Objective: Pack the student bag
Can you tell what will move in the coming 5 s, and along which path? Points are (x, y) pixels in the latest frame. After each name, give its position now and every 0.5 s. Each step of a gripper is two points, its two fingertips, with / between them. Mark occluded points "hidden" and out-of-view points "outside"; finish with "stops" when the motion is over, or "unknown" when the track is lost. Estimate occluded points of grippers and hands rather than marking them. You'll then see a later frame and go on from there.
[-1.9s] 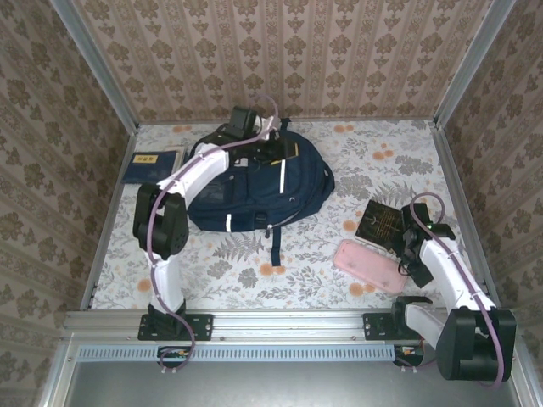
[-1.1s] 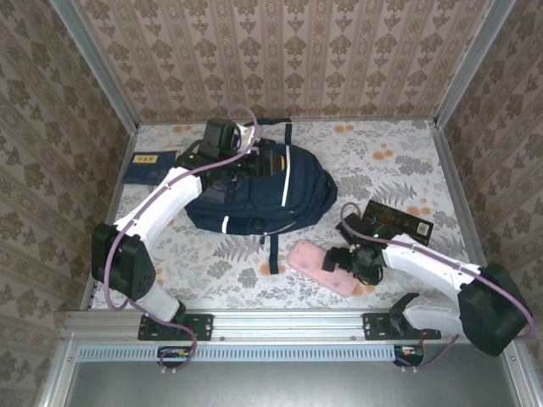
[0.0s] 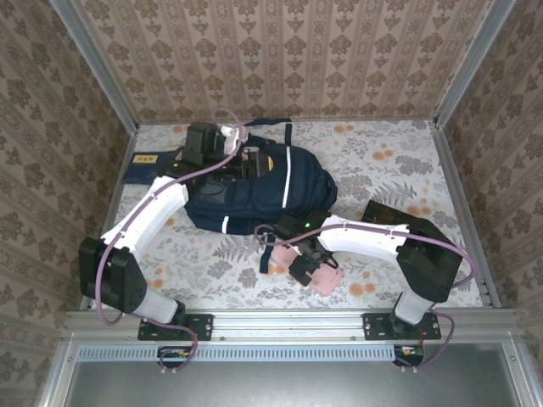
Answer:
pink pencil case: (306, 266) (302, 266) (304, 267) (306, 237) (309, 222) (307, 209) (304, 197) (306, 181) (309, 176) (320, 178) (350, 192)
robot's left gripper: (260, 167)/(272, 165) (260, 167)/(272, 165) (259, 167)/(272, 165) (257, 173)/(269, 166) (287, 187)/(297, 179) (298, 196)/(303, 193) (295, 188)/(299, 184) (280, 165)/(282, 160) (284, 162)/(285, 157) (287, 167)/(288, 157) (278, 157)/(290, 150)
robot's right gripper: (306, 275)/(325, 251) (299, 280)/(318, 257) (299, 280)/(318, 260) (299, 250)/(321, 232) (300, 239)/(324, 222) (300, 233)/(324, 218) (304, 221)/(332, 212) (328, 194)/(340, 209) (331, 179)/(330, 192) (335, 181)/(334, 187) (367, 195)/(368, 201)

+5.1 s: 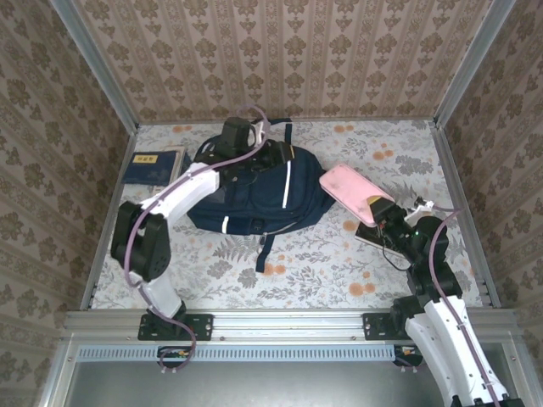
pink pencil case: (356, 195) (358, 206) (357, 211) (358, 210) (359, 209) (361, 208) (320, 204) (285, 201) (278, 200) (270, 200) (274, 193)
robot's left gripper: (280, 160)/(292, 155) (287, 179)/(298, 175) (294, 176)/(301, 174) (293, 177)/(297, 176) (292, 175)/(292, 175) (277, 159)/(277, 159) (277, 151)/(277, 151) (278, 148)/(278, 148) (270, 140)/(270, 140) (268, 136)/(268, 136) (255, 126)/(255, 126)
robot's right gripper: (370, 199)/(371, 205) (371, 209)/(372, 216) (369, 214)/(370, 220) (368, 215)/(370, 222) (373, 213)/(377, 219) (372, 208)/(377, 214) (337, 203)/(341, 208) (284, 193)/(294, 199) (274, 189)/(298, 198) (281, 177)/(297, 192) (288, 170)/(308, 185)

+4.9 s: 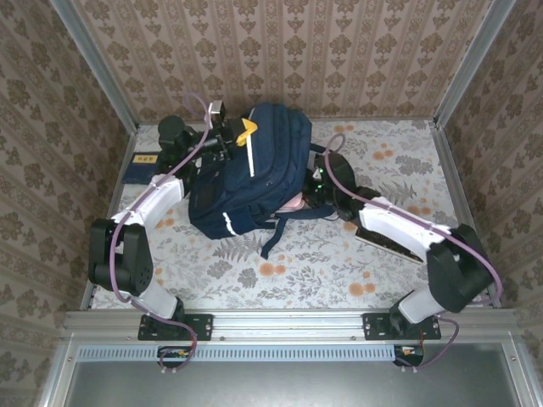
navy blue backpack: (255, 174) (258, 185) (256, 201) (253, 210) (253, 210) (253, 210) (253, 210) (247, 210) (244, 210) (242, 210) (239, 210)
black paperback book: (394, 231) (394, 231) (394, 231) (394, 231) (394, 231) (385, 226) (378, 222) (370, 221) (365, 219) stops
robot's left gripper: (256, 127)/(256, 127) (256, 138)/(256, 138) (267, 174)/(270, 173) (287, 159)/(303, 163) (346, 187)/(360, 188) (356, 204)/(370, 203) (356, 207)/(369, 205) (342, 201)/(355, 199) (337, 200)/(352, 199) (334, 199)/(349, 199) (326, 195)/(341, 195)
robot's right gripper: (278, 175)/(297, 191) (316, 173)/(341, 184) (355, 184)/(384, 198) (403, 210)/(426, 234) (411, 215)/(427, 242) (400, 211)/(415, 236) (384, 210)/(398, 234) (394, 218)/(411, 243) (383, 218)/(400, 241) stops

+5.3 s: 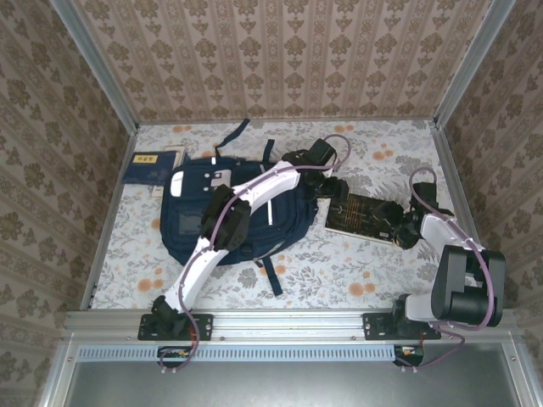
black paperback book: (362, 218) (358, 215) (358, 211) (357, 207) (346, 205) (342, 216) (344, 223) (347, 227) (349, 231) (347, 230) (345, 211)
robot's left gripper: (328, 197)/(344, 198) (327, 201)/(343, 202) (326, 202)/(341, 202) (313, 173)/(329, 172) (308, 165)/(316, 166) (335, 196)/(341, 197) (344, 204)/(348, 201) (346, 202)/(349, 199) (349, 197)/(350, 195) (335, 204)/(343, 202) (311, 171)/(323, 172)
robot's right gripper: (376, 216)/(393, 236) (375, 213)/(387, 226) (379, 215)/(379, 215) (376, 199)/(376, 199) (348, 194)/(348, 194) (348, 204)/(348, 205) (363, 204)/(364, 205) (367, 212)/(368, 213) (376, 227)/(381, 236) (378, 235)/(378, 235) (366, 193)/(366, 193)

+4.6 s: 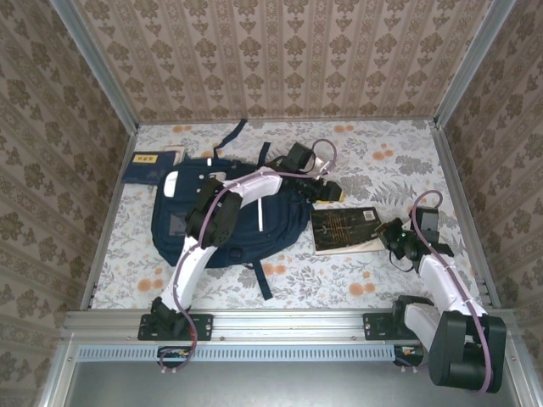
black paperback book: (347, 230) (344, 206) (332, 200) (325, 196) (326, 199) (317, 213) (309, 222) (305, 222) (303, 222) (301, 203) (299, 195)
robot's left gripper: (333, 201)/(342, 200) (303, 162)/(315, 164) (293, 160)/(303, 171) (315, 180)/(317, 183) (316, 180)/(316, 180) (300, 188)/(300, 187) (296, 202)/(299, 196) (267, 200)/(284, 198) (277, 217)/(284, 215) (277, 205)/(280, 205) (275, 198)/(276, 199)
robot's right gripper: (378, 231)/(378, 231) (358, 186)/(359, 186) (336, 164)/(336, 164) (326, 169)/(326, 169) (330, 170)/(331, 170) (335, 188)/(335, 189) (337, 217)/(337, 218) (334, 220)/(334, 220) (329, 218)/(330, 218) (335, 204)/(349, 213) (326, 190)/(338, 191)

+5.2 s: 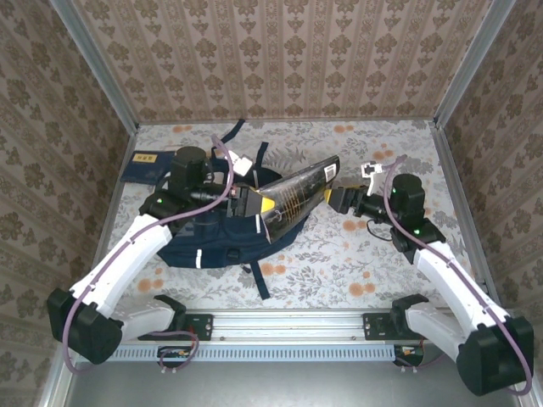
navy blue backpack: (226, 213) (226, 213) (226, 213) (226, 213) (226, 213) (227, 213) (228, 213) (230, 214) (253, 207) (262, 202) (273, 206)
pink pencil case: hidden hidden hidden hidden hidden hidden hidden hidden (286, 234) (292, 228) (301, 234)
black paperback book: (299, 198) (306, 214) (307, 213) (324, 200) (333, 209) (337, 212) (339, 212) (340, 213) (348, 204) (326, 205) (293, 203)
robot's left gripper: (273, 203)/(273, 204) (273, 215)/(273, 218) (269, 214)/(270, 217) (239, 186)/(257, 184) (246, 193)/(259, 185) (258, 196)/(268, 190) (265, 200)/(275, 195) (272, 199)/(272, 199) (273, 177)/(273, 177) (265, 159)/(265, 159) (272, 165)/(272, 165)
robot's right gripper: (325, 192)/(337, 190) (325, 205)/(340, 183) (318, 202)/(319, 200) (341, 190)/(344, 190) (347, 200)/(350, 202) (346, 203)/(350, 204) (345, 206)/(348, 207) (352, 205)/(356, 206) (369, 196)/(372, 197) (339, 196)/(341, 199) (285, 200)/(288, 203)

